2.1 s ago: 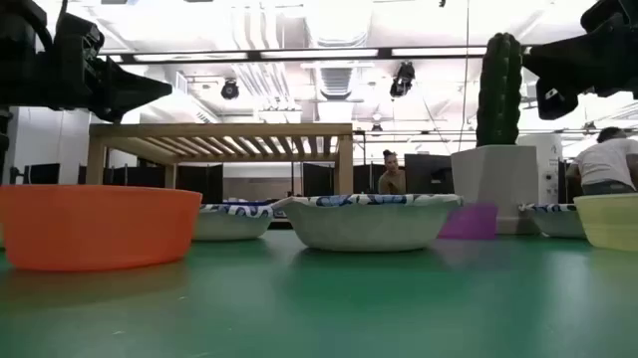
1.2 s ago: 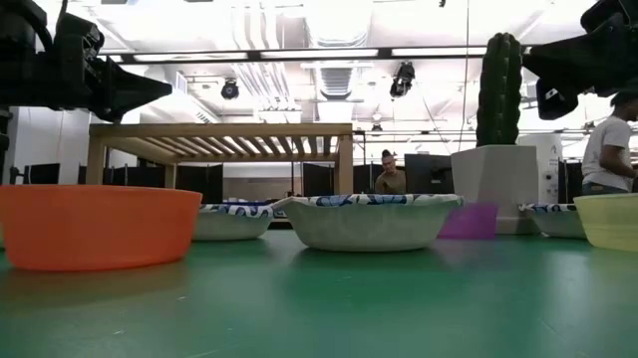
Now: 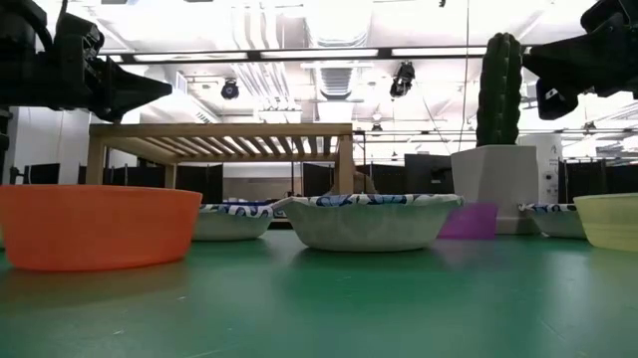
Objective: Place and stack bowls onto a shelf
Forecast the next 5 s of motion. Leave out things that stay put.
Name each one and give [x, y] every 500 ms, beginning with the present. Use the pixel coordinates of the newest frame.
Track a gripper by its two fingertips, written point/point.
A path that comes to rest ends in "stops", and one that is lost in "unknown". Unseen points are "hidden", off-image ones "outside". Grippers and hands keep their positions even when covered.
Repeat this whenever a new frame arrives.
wooden slatted shelf: [219, 177] [227, 175] [234, 174] stops
robot's left gripper: [170, 90]/[170, 89] [166, 64]/[166, 63] [142, 14]/[140, 12] [153, 33]/[152, 31] outside outside outside outside outside outside outside
robot's right gripper: [529, 72]/[524, 76] [527, 25]/[522, 32] [495, 29]/[492, 35] [442, 76]/[442, 79] [402, 69]/[402, 72] [406, 116]/[404, 117] [379, 146]/[378, 146] [332, 107]/[331, 109] [270, 46]/[271, 51] [340, 102]/[341, 118] [388, 214]/[386, 213]

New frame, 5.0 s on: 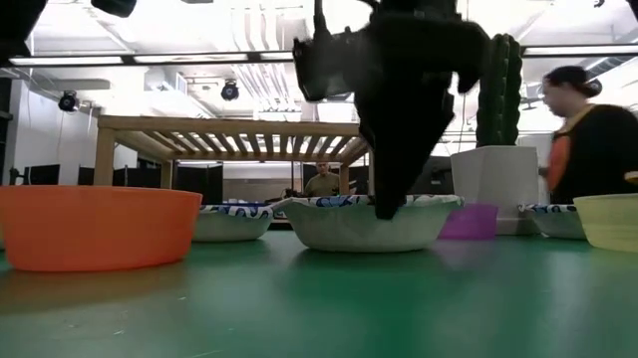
blue-patterned paper bowl: [367, 223] [341, 159] [315, 94] [304, 87] [300, 107] stops
robot's left gripper: outside outside outside outside outside outside outside outside [10, 33]/[8, 31] [62, 163]/[16, 161] [45, 243]/[30, 247]
robot's right gripper: [388, 214]/[386, 213] [368, 120]/[368, 121] outside [311, 81]/[312, 80] [307, 88]/[312, 87] [319, 61]/[323, 64] [362, 45]/[359, 49] [417, 0]/[413, 5] outside outside outside

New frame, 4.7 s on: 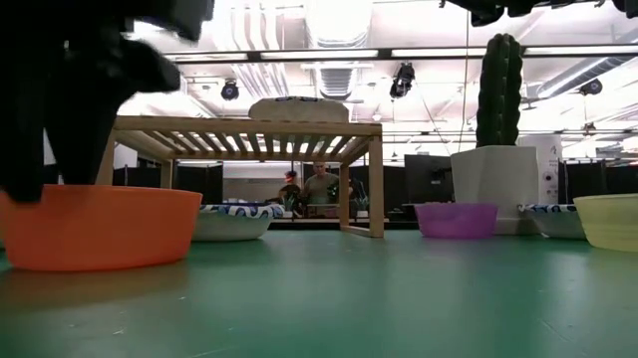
orange plastic bowl: [96, 227] [93, 227] [181, 86] [196, 48] [199, 103] [200, 108] [200, 113] stops
robot's left gripper: [71, 201]/[26, 208] [40, 221]/[39, 222] [156, 37]/[156, 37] [193, 29]/[193, 29] [200, 95]/[200, 95] [205, 106]/[205, 106] [206, 97]/[207, 96] outside outside outside outside
robot's right gripper: outside outside outside [438, 4]/[434, 7] [438, 7]/[435, 11] [438, 8]/[435, 11] [438, 10]/[435, 13] [441, 67]/[440, 70] [475, 116]/[474, 120] [589, 117]/[589, 124] outside

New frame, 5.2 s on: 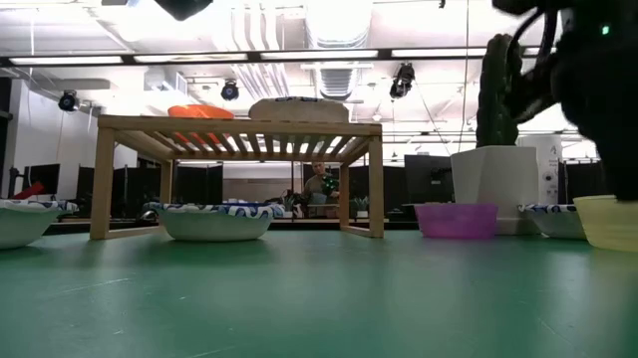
yellow plastic bowl: [626, 222] [552, 157] [415, 39] [368, 18] [367, 33] [348, 40] [288, 45] [220, 47] [210, 66] [200, 86] [200, 100]
robot's left gripper: outside outside outside outside outside outside outside [204, 15]/[204, 15] [203, 41]/[203, 41] [212, 73]/[212, 73] [213, 91]/[213, 91]
robot's right gripper: [634, 197]/[635, 197] [599, 191]/[599, 191] outside outside outside outside outside outside outside stops

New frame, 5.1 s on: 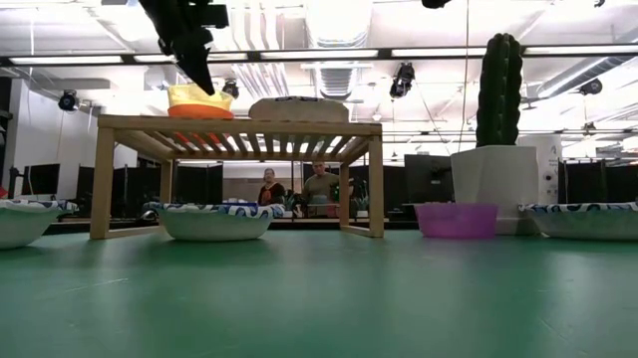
blue-patterned paper bowl: [214, 222] [214, 222] [214, 222] [214, 222] [214, 222] [214, 218] [233, 179] [257, 131] [274, 40] [282, 29] [288, 67]
robot's left gripper: [213, 92]/[213, 92] [210, 79]/[212, 80] [218, 47]/[217, 39] [207, 112]/[203, 109] [214, 186]/[208, 195] [210, 220]/[208, 228] [216, 216]/[216, 216] [231, 120]/[231, 120] outside outside [283, 55]/[283, 55]
robot's right gripper: outside outside outside/[384, 15] [388, 9]/[380, 24] [394, 18]/[385, 33] [394, 19]/[385, 32] [394, 19]/[385, 33] [396, 21]/[387, 35] [407, 22]/[396, 36] [415, 14]/[401, 28] [418, 18]/[404, 31]

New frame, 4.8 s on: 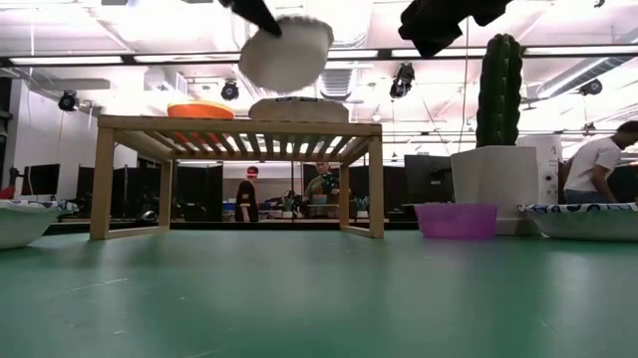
blue-patterned paper bowl: [286, 55] [291, 86] [294, 91] [294, 97] [294, 103] stops
blue-patterned paper bowl: [14, 224] [14, 224] [14, 224] [14, 224] [14, 224] [14, 224] [14, 224] [15, 224] [16, 224] [22, 223] [50, 207]
robot's left gripper: [279, 30]/[279, 30] [287, 70]/[287, 70] [288, 71]/[288, 73] [272, 48]/[271, 47] [260, 44]/[257, 38] [170, 68]/[162, 59] outside [15, 182]/[22, 183] [18, 219]/[27, 228] [15, 232]/[17, 237] [37, 207]/[37, 207]

